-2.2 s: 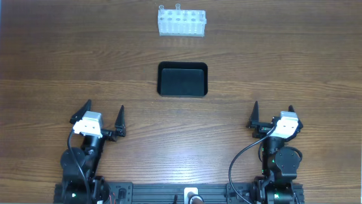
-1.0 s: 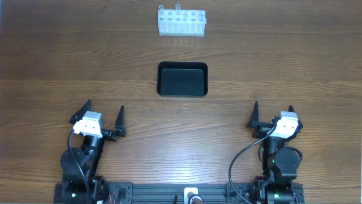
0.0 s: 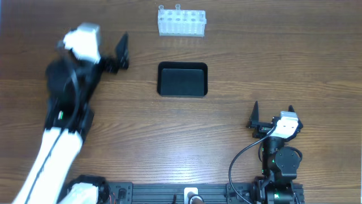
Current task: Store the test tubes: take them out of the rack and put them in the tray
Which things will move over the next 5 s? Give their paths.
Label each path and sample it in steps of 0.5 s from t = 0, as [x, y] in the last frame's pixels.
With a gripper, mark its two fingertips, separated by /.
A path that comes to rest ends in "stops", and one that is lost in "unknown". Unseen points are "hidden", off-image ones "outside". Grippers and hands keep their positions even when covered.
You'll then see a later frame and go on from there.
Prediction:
left gripper: [90, 24]/[127, 32] [123, 11]/[153, 17] [145, 5]/[170, 9] [149, 9]/[172, 12] [152, 13]/[173, 14] [155, 13]/[170, 14] [157, 13]/[167, 14] [160, 13]/[166, 14] stops

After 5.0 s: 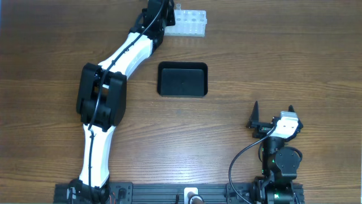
clear glass test tube: hidden [162, 10] hidden hidden hidden [169, 75] [166, 75] [165, 79] stops
left gripper: [161, 13]/[165, 14] [159, 2]/[163, 2] [159, 17]/[165, 17] [163, 36]/[168, 36] [166, 56]/[171, 56] [167, 67]/[172, 67] [164, 66]/[169, 67] [162, 68]/[168, 69] [163, 61]/[174, 62] [165, 32]/[178, 33] [166, 8]/[177, 9]

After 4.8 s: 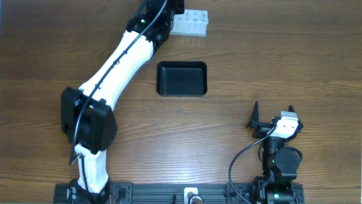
left gripper: [163, 6]/[175, 7] [170, 10]/[181, 12] [172, 12]/[182, 13] [173, 12]/[183, 13] [173, 12]/[184, 13] [172, 11]/[182, 12] [171, 10]/[182, 11] [173, 11]/[182, 12] [176, 12]/[183, 13] stops

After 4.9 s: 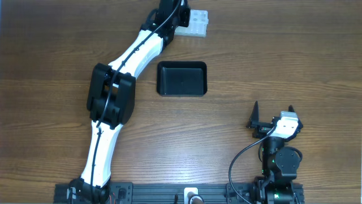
clear glass test tube: hidden hidden hidden [178, 52] [177, 67] [175, 75] [175, 78] [174, 79] [176, 81] stops
left gripper: [178, 13]/[182, 14] [178, 13]/[182, 14] outside [175, 41]/[180, 41] [174, 57]/[179, 58] [173, 66]/[177, 66] [172, 68]/[177, 69] [172, 69]/[177, 70] [170, 70]/[179, 71] [167, 58]/[178, 59] [170, 14]/[183, 15]

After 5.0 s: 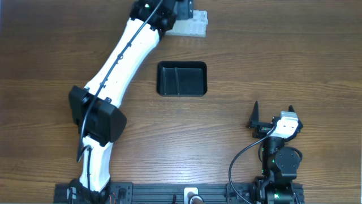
left gripper: [170, 14]/[183, 15] outside outside [43, 20]/[90, 24] [57, 48]/[99, 52] [70, 77]/[108, 80] [81, 100]/[115, 103] stops
right gripper: [256, 101]/[291, 105] [256, 101]/[291, 105] [256, 101]/[291, 105] [256, 101]/[291, 105] [256, 101]/[291, 105] [256, 101]/[291, 105] [256, 101]/[291, 105] [256, 101]/[291, 105] [256, 101]/[291, 105] [256, 100]/[291, 104] [256, 89]/[291, 93]

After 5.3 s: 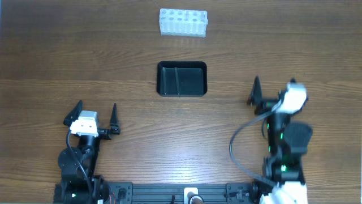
right gripper: [257, 75]/[293, 78] [226, 57]/[260, 57] [195, 38]/[227, 37] [164, 20]/[195, 16] [167, 16]/[198, 14] [171, 16]/[200, 15] [174, 16]/[198, 15] [179, 16]/[195, 15] [183, 16]/[192, 16] [185, 17]/[191, 16] [186, 17]/[191, 16]

